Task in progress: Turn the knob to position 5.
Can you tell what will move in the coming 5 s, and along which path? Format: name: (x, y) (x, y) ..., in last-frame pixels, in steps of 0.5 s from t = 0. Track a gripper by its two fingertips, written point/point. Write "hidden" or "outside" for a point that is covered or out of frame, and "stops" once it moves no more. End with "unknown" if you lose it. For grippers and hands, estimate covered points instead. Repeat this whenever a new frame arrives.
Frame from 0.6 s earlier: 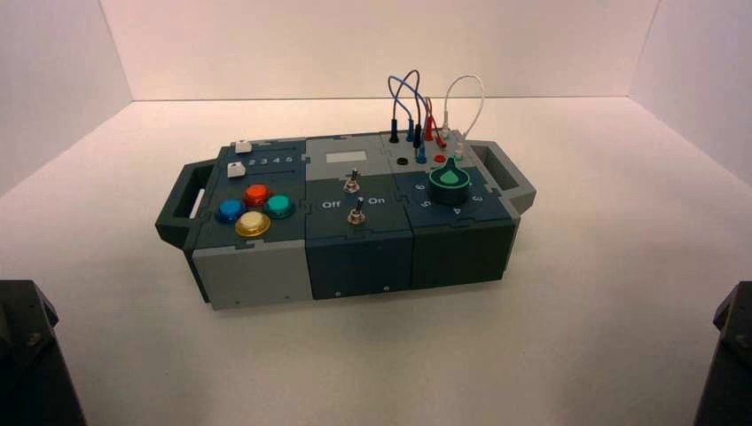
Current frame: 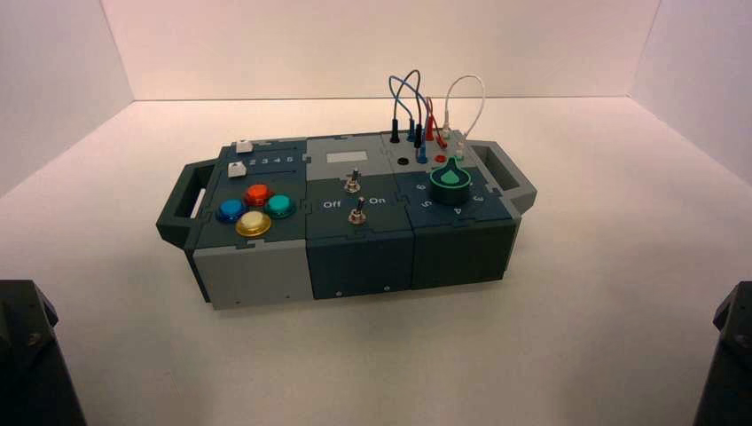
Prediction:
robot's left gripper: outside (192, 30)/(192, 30) (282, 131)/(282, 131) (297, 139)/(297, 139) (294, 138)/(294, 138) (293, 138)/(293, 138) (292, 138)/(292, 138) (291, 137)/(291, 137) (291, 139)/(291, 139) (287, 141)/(287, 141) (277, 147)/(277, 147)
robot's right gripper: outside outside outside (598, 48)/(599, 48) (576, 85)/(576, 85) (529, 125)/(529, 125) (496, 143)/(497, 143) (471, 154)/(471, 154) (453, 158)/(453, 157) (447, 161)/(447, 160) (429, 163)/(429, 162)

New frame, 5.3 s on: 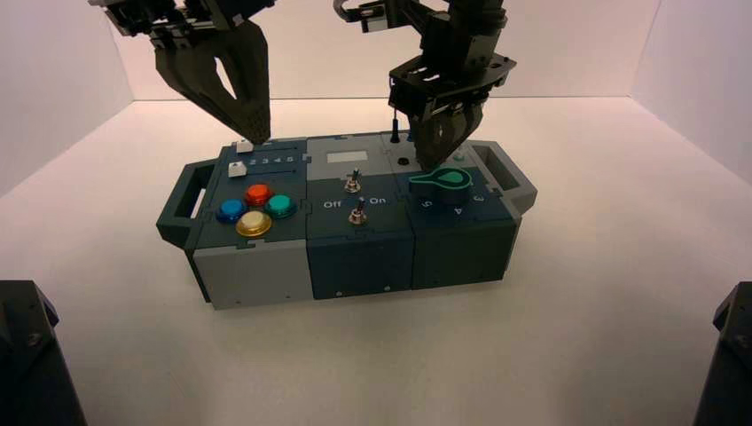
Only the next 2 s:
robot's right gripper: (423, 165)/(424, 165) (418, 170)/(419, 170) (415, 175)/(415, 174) (414, 173)/(415, 172) (409, 128)/(409, 128)

